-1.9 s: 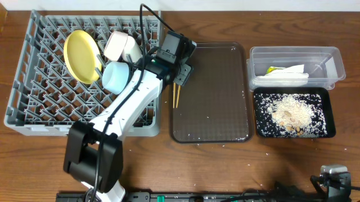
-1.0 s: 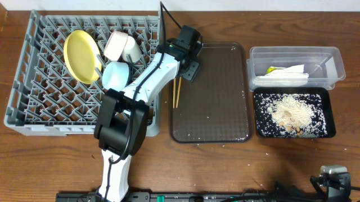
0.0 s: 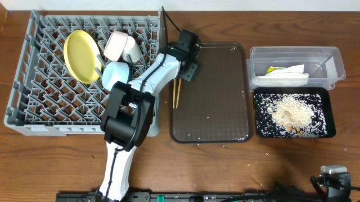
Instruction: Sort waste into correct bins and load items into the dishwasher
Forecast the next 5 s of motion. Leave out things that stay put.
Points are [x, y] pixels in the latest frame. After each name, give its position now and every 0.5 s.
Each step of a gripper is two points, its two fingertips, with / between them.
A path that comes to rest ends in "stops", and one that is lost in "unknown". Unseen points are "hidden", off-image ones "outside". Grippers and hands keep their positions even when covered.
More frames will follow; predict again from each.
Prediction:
wooden chopstick: [180, 79] [180, 79] [182, 80] [183, 80] [183, 80] [182, 77] [179, 62] [168, 55] [155, 59] [147, 61] [148, 64]
robot's left gripper: [176, 67]/[190, 73] [177, 69]/[189, 74] [181, 72]/[186, 74] [183, 73]/[184, 73] [184, 73]/[185, 73] [185, 65]/[186, 66] [185, 53]/[186, 53] [144, 35]/[145, 35] [145, 49]/[146, 49] [147, 50]/[148, 51] [141, 50]/[155, 51]

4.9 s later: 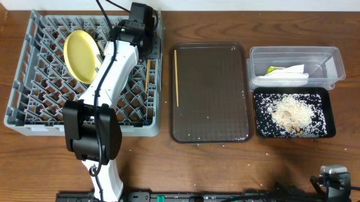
wooden chopstick: [148, 61] [148, 76] stops
wooden chopstick: [176, 78] [176, 78] [176, 78] [176, 78] [176, 78] [178, 78] [179, 78] [179, 78] [178, 61] [144, 53] [146, 59]
robot's left gripper: [146, 51]/[149, 51] [144, 41]/[163, 42] [171, 59]/[188, 62] [172, 71]/[185, 74] [171, 72]/[184, 75] [177, 74]/[183, 76] [178, 75]/[179, 75] [178, 74]/[179, 75] [179, 54]/[180, 55] [137, 44]/[138, 44] [147, 54]/[148, 54]

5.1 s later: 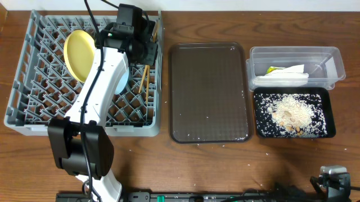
wooden chopstick: [148, 60] [153, 77] [154, 81] stops
robot's left gripper: [148, 55]/[149, 55] [142, 53]/[156, 55] [120, 59]/[143, 63] [102, 123]/[130, 129] [100, 133]/[130, 139] [93, 136]/[128, 141] [88, 133]/[122, 134] [92, 129]/[121, 123] [97, 122]/[124, 117] stops

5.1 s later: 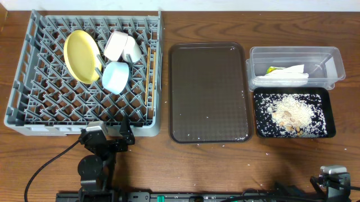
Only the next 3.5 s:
robot's right gripper: [276, 182]/[310, 179] [273, 150]/[310, 141] [249, 125]/[279, 115] [245, 126]/[274, 116] stops

